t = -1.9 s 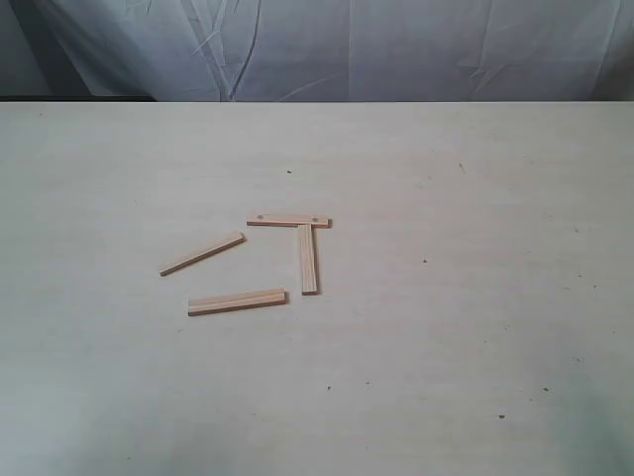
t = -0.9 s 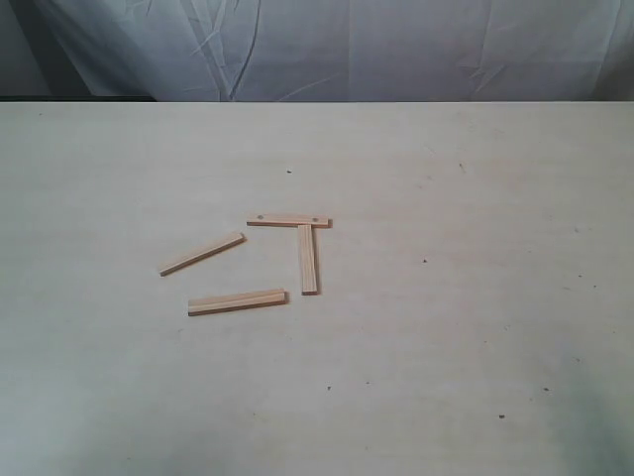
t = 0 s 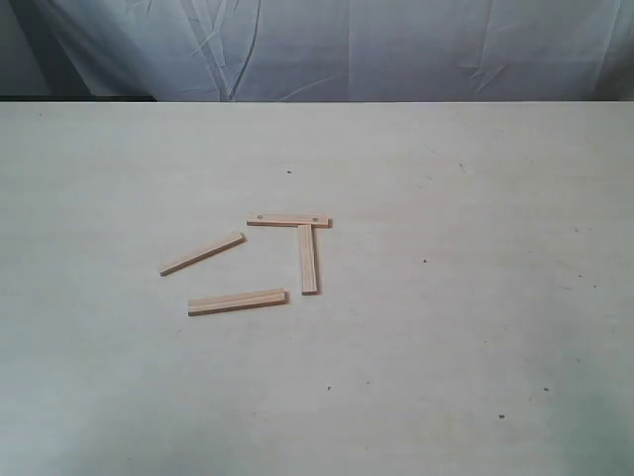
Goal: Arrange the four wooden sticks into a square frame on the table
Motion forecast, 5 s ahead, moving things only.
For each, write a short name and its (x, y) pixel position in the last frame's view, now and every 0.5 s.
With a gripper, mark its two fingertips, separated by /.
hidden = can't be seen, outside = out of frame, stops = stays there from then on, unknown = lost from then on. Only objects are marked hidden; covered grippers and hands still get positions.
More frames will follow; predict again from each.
plain flat wooden stick: (307, 259) (307, 259) (307, 259) (307, 259) (307, 259) (307, 259) (309, 259) (336, 218) (363, 191) (388, 171) (351, 207)
plain flat wooden stick: (202, 254) (202, 254) (202, 254) (202, 254) (202, 254) (202, 254) (202, 254) (202, 254) (204, 255) (206, 256) (216, 230)
robot's left gripper: outside outside outside (29, 181)/(29, 181) (137, 242)/(139, 242) (116, 215)/(154, 213) (119, 212)/(157, 210) (137, 205)/(173, 211) (187, 230)/(213, 257) (204, 253)/(215, 262) (215, 222)/(230, 224)
robot's right gripper: outside outside outside (580, 176)/(580, 176) (339, 251)/(339, 250) (280, 264)/(302, 259) (292, 271)/(325, 264) (312, 233)/(332, 230) (379, 177)/(399, 177) (377, 177)/(397, 176) (336, 204)/(356, 204)

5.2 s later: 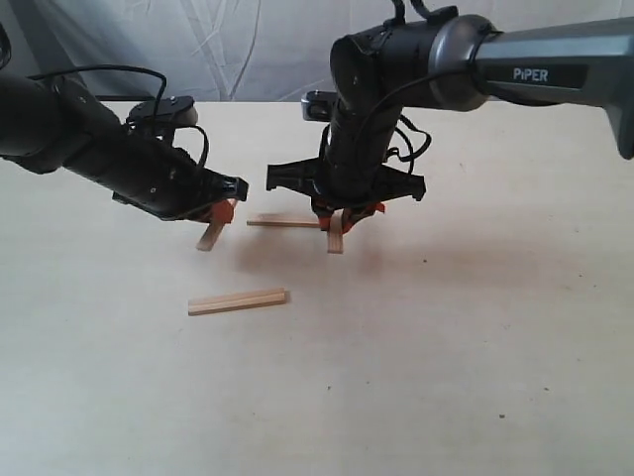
wooden stick with two dots: (288, 220) (289, 219) (291, 215) (292, 213) (292, 217) (291, 218) (291, 217) (342, 196) (328, 207) stops
plain flat wooden stick: (336, 222) (322, 237) (320, 239) (318, 239) (313, 241) (312, 242) (312, 242) (367, 216) (348, 225) stops
plain flat wooden stick: (220, 220) (234, 240) (231, 227) (229, 217) (243, 234) (243, 230) (244, 229) (297, 217) (281, 228) stops
robot's left gripper: (219, 218)/(234, 218) (233, 242)/(247, 240) (232, 209)/(247, 207) (228, 210)/(243, 209) (240, 234)/(255, 233) (238, 228)/(253, 227) (232, 227)/(258, 226) (206, 201)/(234, 199) (205, 207)/(232, 205) (120, 160)/(148, 153) (104, 142)/(134, 135)
robot's right gripper: (325, 226)/(344, 226) (310, 245)/(328, 247) (307, 243)/(325, 246) (301, 244)/(318, 248) (298, 248)/(315, 252) (297, 249)/(315, 253) (297, 249)/(315, 253) (355, 224)/(373, 223) (333, 229)/(368, 230) (233, 277)/(259, 249) (223, 317)/(231, 282)

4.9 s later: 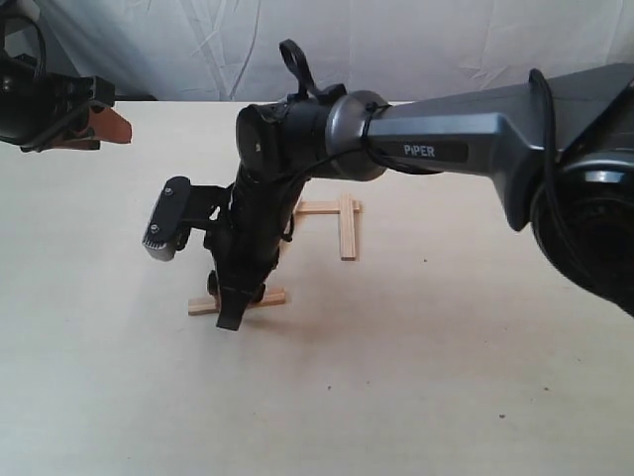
wooden stick with two dots: (327, 207) (327, 207) (327, 207) (327, 207) (327, 207) (324, 203) (322, 202) (320, 201) (319, 200) (316, 201) (312, 202)
thick wooden stick: (237, 301) (262, 275) (301, 225) (311, 228) (312, 242) (317, 242) (316, 240) stops
robot's left gripper: (105, 142)/(134, 135) (105, 135)/(135, 126) (173, 184)/(201, 175) (213, 214)/(241, 206) (218, 211)/(246, 203) (221, 211)/(249, 202) (221, 210)/(249, 201) (232, 216)/(260, 205) (242, 223)/(270, 213) (262, 249)/(288, 233) (271, 253)/(296, 237)
robot's right gripper: (222, 314)/(231, 279) (234, 318)/(238, 301) (317, 218)/(321, 203) (303, 238)/(307, 223) (304, 252)/(307, 238) (309, 253)/(311, 239) (304, 253)/(311, 227) (343, 208)/(348, 204) (364, 219)/(364, 219) (352, 229)/(352, 229) (348, 230)/(348, 230)

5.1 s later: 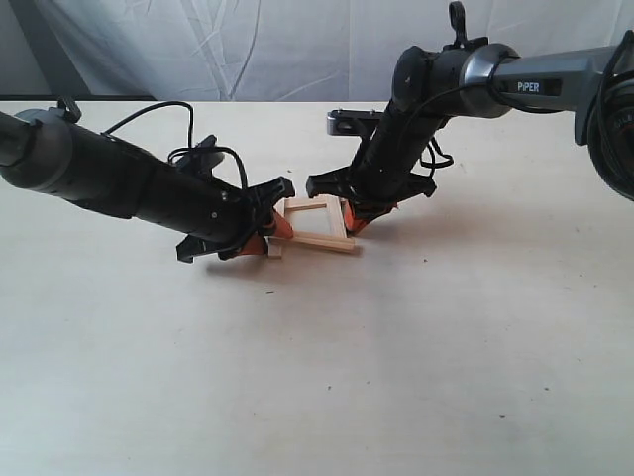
wooden stick with two dots: (311, 202) (308, 203) (308, 202) (308, 195) (306, 196) (300, 199) stops
thick wooden stick: (312, 240) (311, 240) (311, 240) (313, 236) (314, 234) (314, 235) (314, 236) (315, 238) (315, 239) (317, 236) (325, 244)
robot's left gripper: (271, 253)/(297, 237) (249, 208)/(273, 192) (277, 218)/(300, 202) (278, 218)/(301, 203) (280, 218)/(303, 203) (262, 166)/(281, 148) (280, 203)/(297, 184) stops
robot's right gripper: (348, 230)/(348, 230) (356, 252)/(356, 252) (349, 261)/(349, 261) (346, 259)/(346, 259) (348, 252)/(348, 252) (337, 221)/(346, 213) (315, 237)/(325, 215) (310, 248)/(316, 213) (312, 252)/(316, 222) (312, 237)/(312, 231) (322, 247)/(322, 241)

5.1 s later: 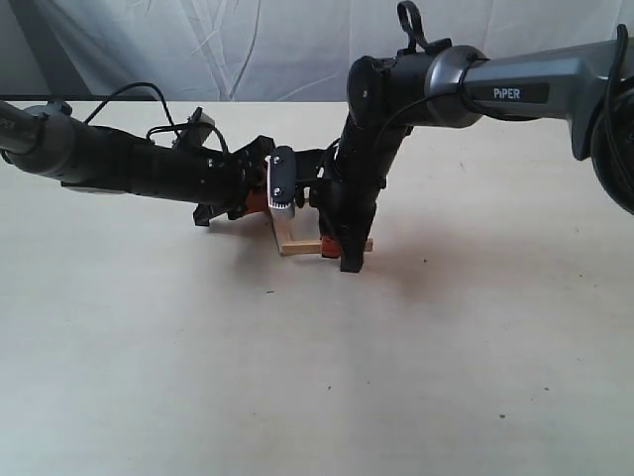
thick wooden stick: (327, 246) (315, 272) (303, 298) (300, 303) (300, 302) (300, 300) (301, 294) (317, 260) (323, 237) (316, 232) (312, 234)
robot's right gripper: (326, 256)/(326, 250) (294, 304)/(297, 293) (299, 273)/(310, 239) (289, 306)/(294, 289) (285, 326)/(293, 294) (292, 314)/(295, 296) (299, 322)/(306, 285) (328, 299)/(328, 282) (327, 237)/(322, 221) (323, 240)/(319, 224) (320, 238)/(315, 222)

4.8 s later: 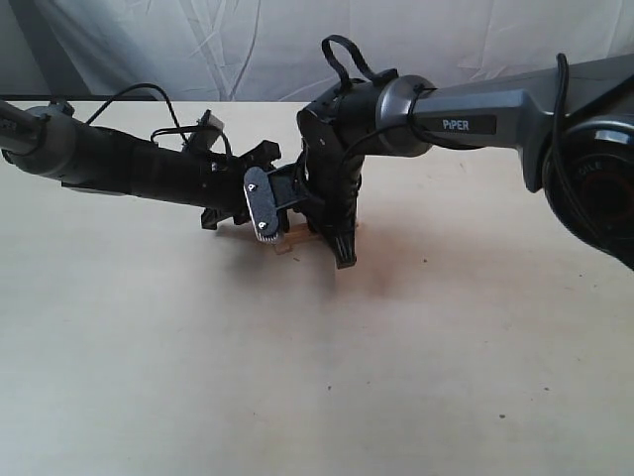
plain flat wooden stick: (276, 221) (263, 222) stops
robot's left gripper: (291, 211)/(308, 193) (292, 211)/(309, 193) (230, 185)/(247, 167) (166, 186)/(167, 186) outside outside outside outside outside outside outside
robot's right gripper: (323, 239)/(318, 224) (317, 249)/(309, 216) (373, 194)/(389, 167) (438, 182)/(439, 181) (579, 179)/(581, 178) outside outside outside outside stops

